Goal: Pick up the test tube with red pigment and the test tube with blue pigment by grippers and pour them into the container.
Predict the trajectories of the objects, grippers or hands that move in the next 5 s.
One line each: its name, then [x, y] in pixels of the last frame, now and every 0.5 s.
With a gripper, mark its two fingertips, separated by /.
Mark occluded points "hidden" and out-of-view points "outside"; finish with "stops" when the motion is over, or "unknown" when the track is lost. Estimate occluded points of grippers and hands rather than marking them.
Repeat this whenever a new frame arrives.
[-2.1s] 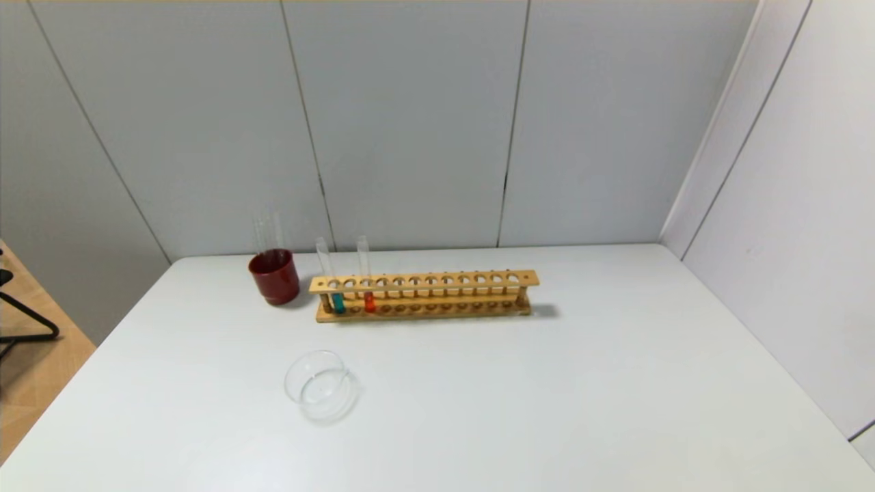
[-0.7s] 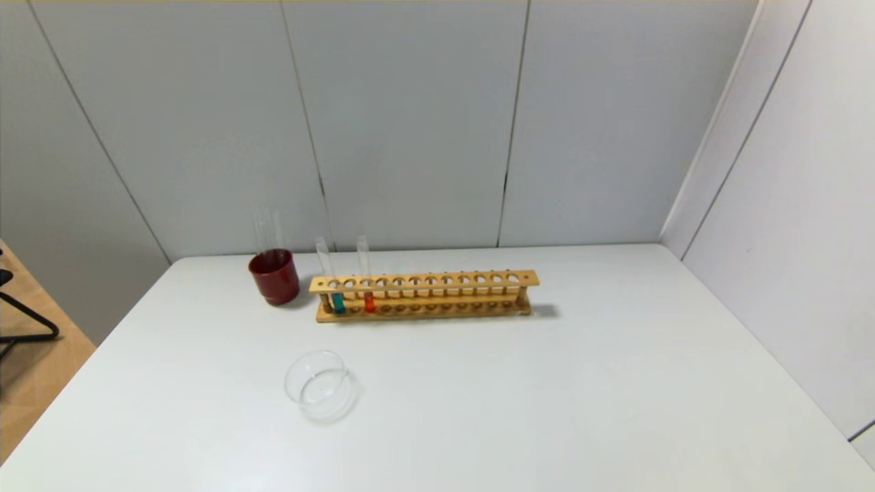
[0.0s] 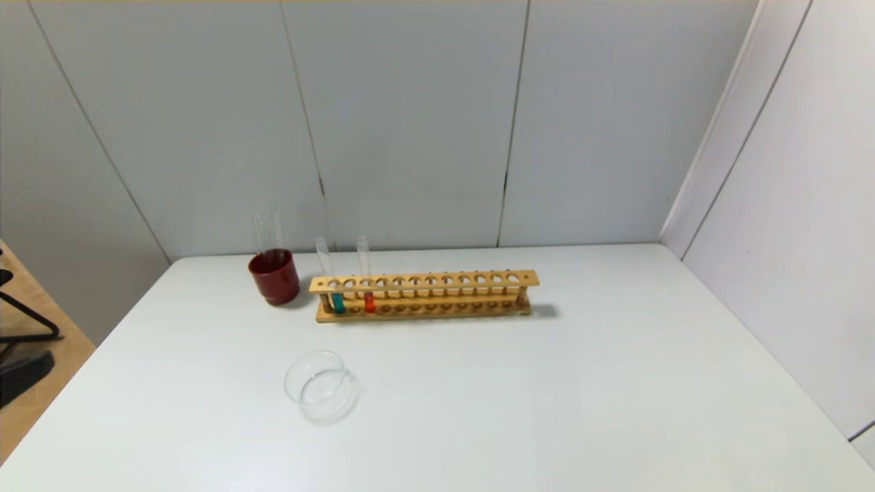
test tube with blue pigment: [330, 275] [330, 275] [330, 275] [330, 275] [330, 275] [330, 275] [330, 275] [325, 270] [304, 245] [283, 221] [249, 193]
robot's left gripper: outside/[54, 352] [136, 234]/[199, 239] [224, 246]/[279, 257] [269, 253]/[320, 263] [291, 261]/[338, 269] [303, 257]/[348, 261] [312, 265]/[355, 270] [336, 269]/[352, 271] [341, 270]/[349, 271] [300, 221]/[309, 224] [262, 179]/[272, 183]

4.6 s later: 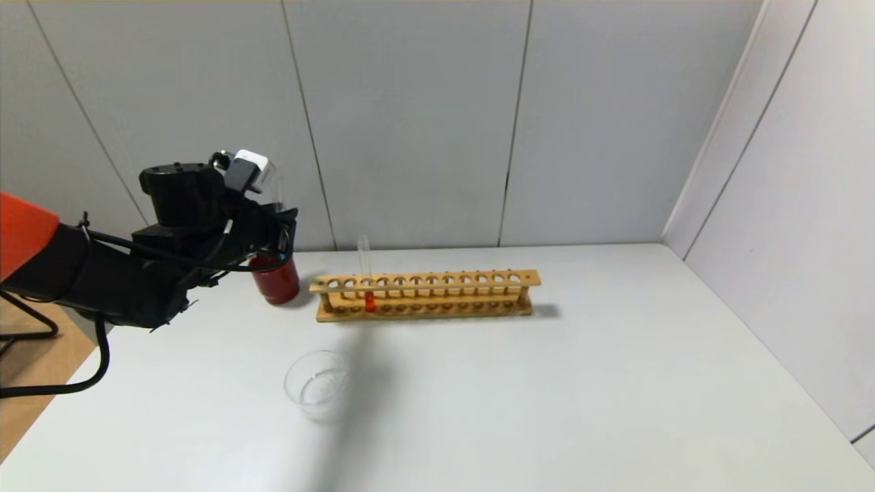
test tube with blue pigment: [279, 216] [241, 187] [207, 159] [198, 156] [209, 189] [199, 213] [189, 230] [189, 256] [185, 269] [192, 265] [209, 266]
robot's left gripper: [288, 209]/[297, 212] [255, 174]/[265, 178] [214, 150]/[226, 155] [209, 147]/[220, 156] [229, 184]/[238, 195] [205, 214]/[211, 227] [200, 238]/[205, 252] [203, 245]/[208, 258] [199, 260]/[204, 274] [209, 248]/[213, 261] [228, 257]/[231, 269]

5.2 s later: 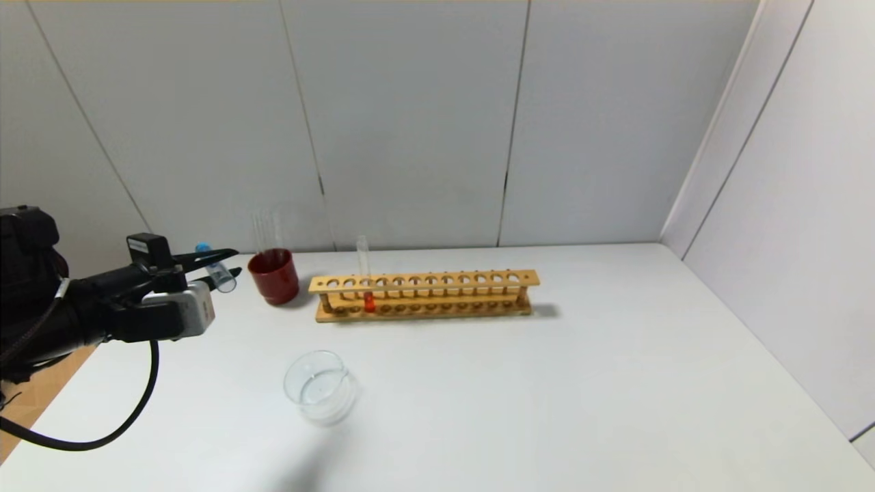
test tube with blue pigment: [215, 268] [215, 269] [216, 271] [217, 272] [220, 272] [231, 271] [240, 269] [247, 265] [256, 265] [266, 270] [276, 264]
robot's left gripper: [233, 260]/[236, 272] [233, 262]/[235, 274] [234, 265]/[235, 277] [235, 265]/[236, 277] [238, 266]/[239, 277] [247, 267]/[247, 278] [260, 264]/[260, 274] [265, 263]/[264, 273] [272, 262]/[271, 272] [281, 271]/[280, 280] [291, 264]/[289, 272]

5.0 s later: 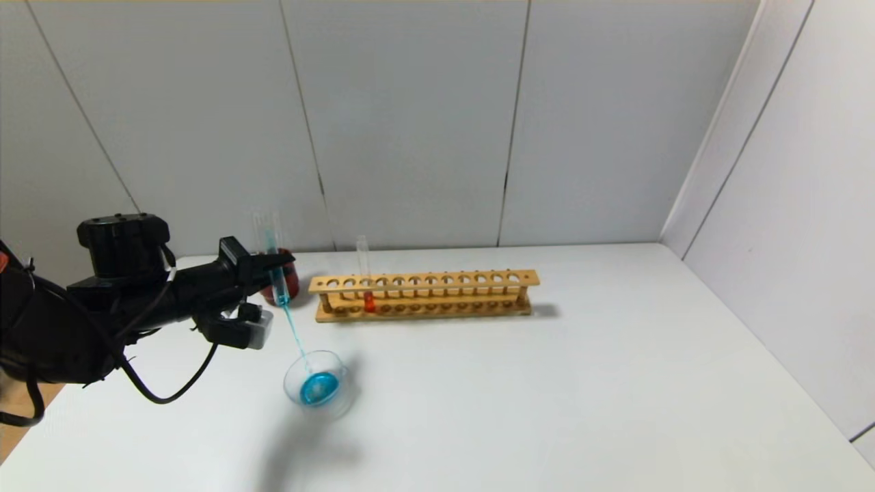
test tube with blue pigment: [276, 264] [278, 262] [282, 257] [281, 253] [281, 249] [281, 245] [283, 238] [283, 232] [279, 226] [269, 219] [258, 211]
robot's left gripper: [291, 264]/[289, 272] [293, 264]/[291, 272] [297, 257]/[296, 265] [296, 254]/[294, 262] [295, 249]/[294, 257] [297, 241]/[295, 248] [299, 237]/[297, 244] [301, 237]/[299, 243] [298, 232]/[296, 238] [290, 223]/[287, 228] [287, 220]/[284, 226]

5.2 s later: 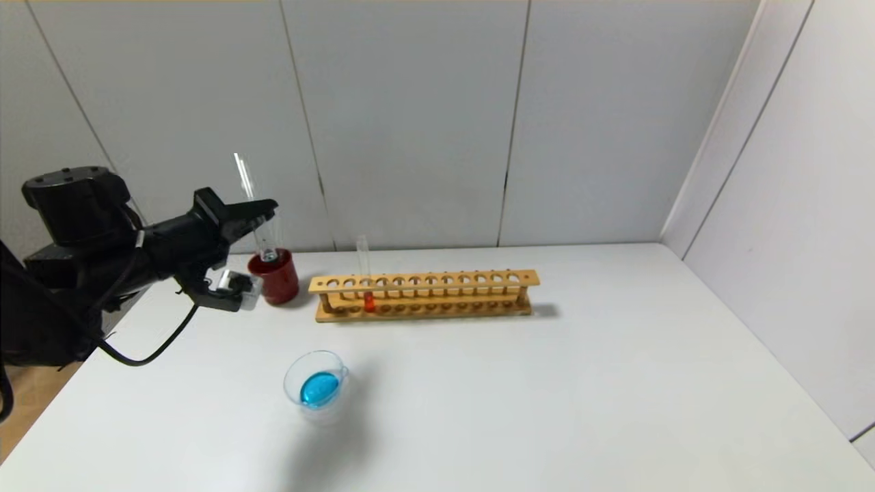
test tube with blue pigment: [254, 208] [198, 180] [191, 187] [195, 201] [216, 204] [237, 218] [254, 230] [258, 235] [255, 232] [253, 230] [255, 238]
robot's left gripper: [272, 210]/[270, 217] [200, 182]/[205, 193] [199, 172]/[210, 178] [202, 192]/[213, 195] [220, 196]/[230, 197] [243, 209]/[252, 210] [257, 220]/[265, 221] [261, 226]/[269, 227] [255, 219]/[264, 220] stops

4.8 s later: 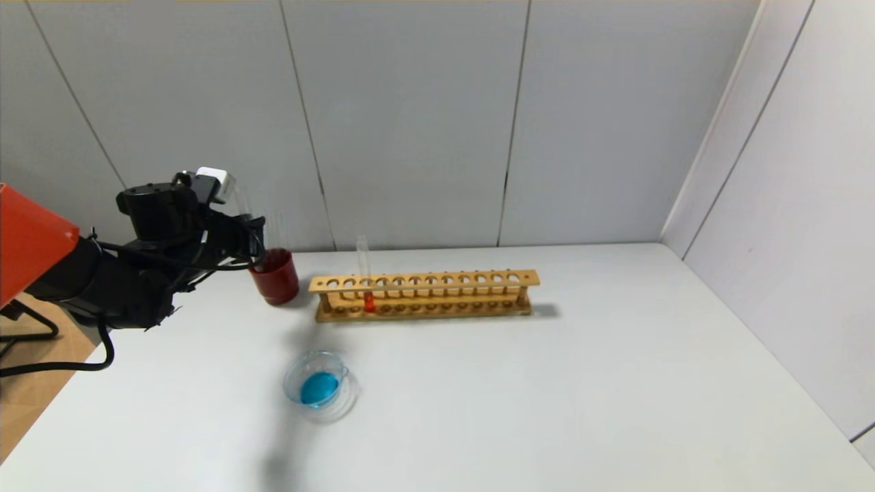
test tube with blue pigment: [253, 230] [258, 251] [258, 253] [258, 254] [258, 254] hidden hidden [258, 254] stops
robot's left gripper: [254, 220]/[263, 222] [242, 215]/[276, 220] [226, 191]/[279, 200] [216, 157]/[274, 167] [249, 183]/[306, 193] [275, 222]/[330, 234] [304, 249]/[356, 265] [327, 264]/[375, 280] [337, 260]/[382, 273] [341, 261]/[385, 274] [352, 260]/[383, 270]

